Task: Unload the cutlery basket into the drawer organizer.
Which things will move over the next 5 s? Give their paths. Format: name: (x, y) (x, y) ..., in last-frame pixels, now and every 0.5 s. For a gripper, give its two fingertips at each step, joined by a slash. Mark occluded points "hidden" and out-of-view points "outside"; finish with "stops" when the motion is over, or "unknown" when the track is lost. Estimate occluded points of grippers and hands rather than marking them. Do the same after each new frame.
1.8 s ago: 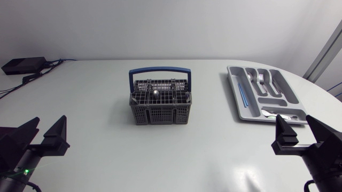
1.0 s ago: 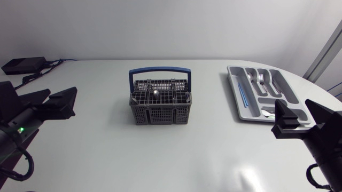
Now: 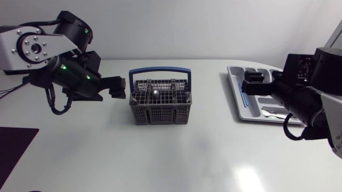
small metal spoon: (138, 109) (138, 109) (138, 109) (138, 109) (138, 109) (138, 109) (138, 109) (138, 109) (138, 109) (137, 107) (136, 100)
robot's left gripper: (102, 102)/(126, 101) (104, 87)/(130, 85) (113, 85)/(140, 84) (118, 92)/(145, 88) (127, 99)/(151, 90) (127, 107)/(150, 96) (130, 105)/(145, 96) (134, 104)/(141, 100) (137, 104)/(137, 103) (135, 104)/(136, 103) (135, 94)/(135, 93)
robot's right gripper: (244, 74)/(273, 75) (233, 75)/(262, 75) (220, 75)/(250, 74) (213, 86)/(242, 85) (210, 89)/(238, 89) (210, 96)/(237, 95) (209, 98)/(237, 98) (209, 99)/(236, 99) (208, 103)/(235, 102) (208, 104)/(234, 103) (207, 106)/(234, 104)

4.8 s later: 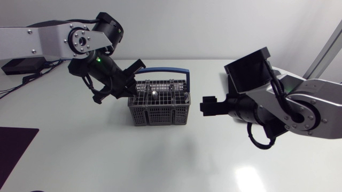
small metal spoon: (137, 105) (135, 94) (136, 89) (156, 94) (174, 107) (175, 101) (175, 100) (177, 102) (199, 101) (235, 101) (256, 105)
robot's left gripper: (135, 98)/(136, 98) (132, 86)/(132, 85) (128, 76)/(128, 75) (152, 86)/(152, 86) (170, 97)/(171, 96) (172, 93)/(173, 92) (172, 93)/(172, 92) (168, 94)/(177, 80) (144, 74)/(156, 47) (138, 85)/(155, 67) (137, 85)/(158, 75)
robot's right gripper: (207, 105)/(234, 104) (206, 106)/(232, 104) (201, 102)/(228, 96) (189, 111)/(213, 96) (175, 114)/(195, 97) (169, 109)/(185, 93) (171, 101)/(177, 96) (173, 100)/(174, 100) (194, 104)/(194, 104) (230, 104)/(230, 104) (258, 102)/(258, 102)

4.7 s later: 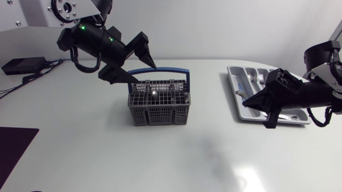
small metal spoon: (250, 102) (261, 107) (271, 112) (278, 115) (278, 115) (278, 115) (278, 115) (278, 115) (278, 115) (278, 115) hidden
robot's left gripper: (138, 85)/(158, 71) (139, 88)/(160, 82) (141, 95)/(163, 95) (142, 95)/(164, 97) (142, 96)/(164, 98) (144, 97)/(163, 99) (149, 97)/(162, 98) (154, 99)/(159, 99) (157, 100)/(159, 100) (159, 100)/(160, 100) (157, 95)/(158, 94)
robot's right gripper: (241, 106)/(241, 106) (267, 107)/(267, 107) (279, 112)/(279, 111) (289, 101)/(292, 92) (260, 91)/(267, 80) (231, 99)/(239, 88) (217, 108)/(225, 97) (214, 108)/(222, 98) (212, 112)/(220, 102) (211, 115)/(219, 104) (206, 117)/(213, 106)

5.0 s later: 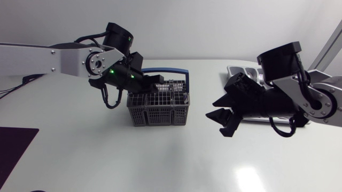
small metal spoon: (156, 102) (155, 98) (153, 91) (156, 86) (178, 105) (185, 110) (189, 114) (194, 116) (214, 115) (250, 110) (285, 105)
robot's left gripper: (157, 95)/(158, 94) (156, 90)/(156, 90) (153, 81)/(154, 81) (154, 75)/(154, 75) (174, 91)/(176, 91) (187, 104)/(189, 103) (189, 101)/(190, 100) (182, 93)/(200, 84) (162, 69)/(182, 47) (168, 99)/(193, 90) (171, 101)/(196, 93)
robot's right gripper: (206, 117)/(213, 106) (194, 119)/(202, 107) (187, 117)/(194, 104) (187, 113)/(195, 100) (184, 115)/(191, 101) (181, 114)/(186, 103) (181, 112)/(183, 108) (181, 120)/(181, 120) (207, 119)/(207, 119) (253, 108)/(253, 108) (277, 108)/(277, 108)

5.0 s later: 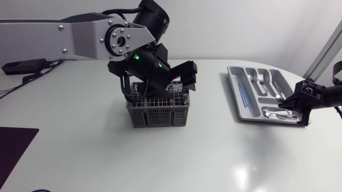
small metal spoon: (285, 105) (282, 114) (281, 117) (281, 116) hidden hidden hidden hidden hidden hidden (281, 116)
small metal spoon: (183, 108) (183, 108) (183, 108) (183, 108) (183, 108) (183, 108) (183, 108) (183, 108) (184, 106) (184, 97) (183, 87)
robot's left gripper: (171, 101)/(196, 93) (174, 104)/(200, 100) (172, 100)/(198, 99) (171, 99)/(195, 102) (173, 100)/(194, 104) (177, 100)/(191, 103) (182, 100)/(188, 102) (186, 102)/(187, 102) (187, 102)/(187, 102) (186, 90)/(187, 90) (183, 74)/(184, 74)
robot's right gripper: (277, 108)/(277, 108) (283, 114)/(283, 113) (284, 121)/(288, 107) (261, 118)/(269, 102) (241, 121)/(249, 107) (237, 126)/(245, 111) (235, 126)/(243, 111) (235, 128)/(242, 114) (235, 131)/(242, 116) (234, 131)/(241, 115) (233, 127)/(241, 110)

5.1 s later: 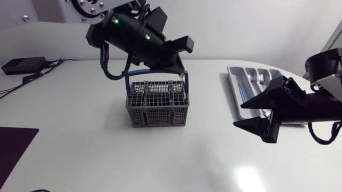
small metal spoon: (183, 86) (198, 114) (206, 119) (207, 120) (215, 120) (233, 120) (256, 114) (280, 108) (287, 108) (281, 113) (280, 115)
robot's left gripper: (183, 75)/(184, 75) (198, 104)/(199, 104) (208, 110)/(209, 110) (209, 112)/(210, 112) (197, 106)/(219, 107) (161, 75)/(188, 67) (132, 78)/(157, 74) (109, 86)/(133, 84) (100, 90)/(124, 88) (93, 97)/(118, 98) (83, 105)/(108, 108)
robot's right gripper: (232, 126)/(240, 108) (215, 131)/(222, 109) (202, 129)/(207, 111) (201, 122)/(202, 117) (200, 122)/(200, 121) (222, 122)/(222, 122) (263, 110)/(263, 110) (277, 110)/(277, 110) (285, 110)/(285, 110) (283, 116)/(286, 108) (285, 99)/(305, 84)

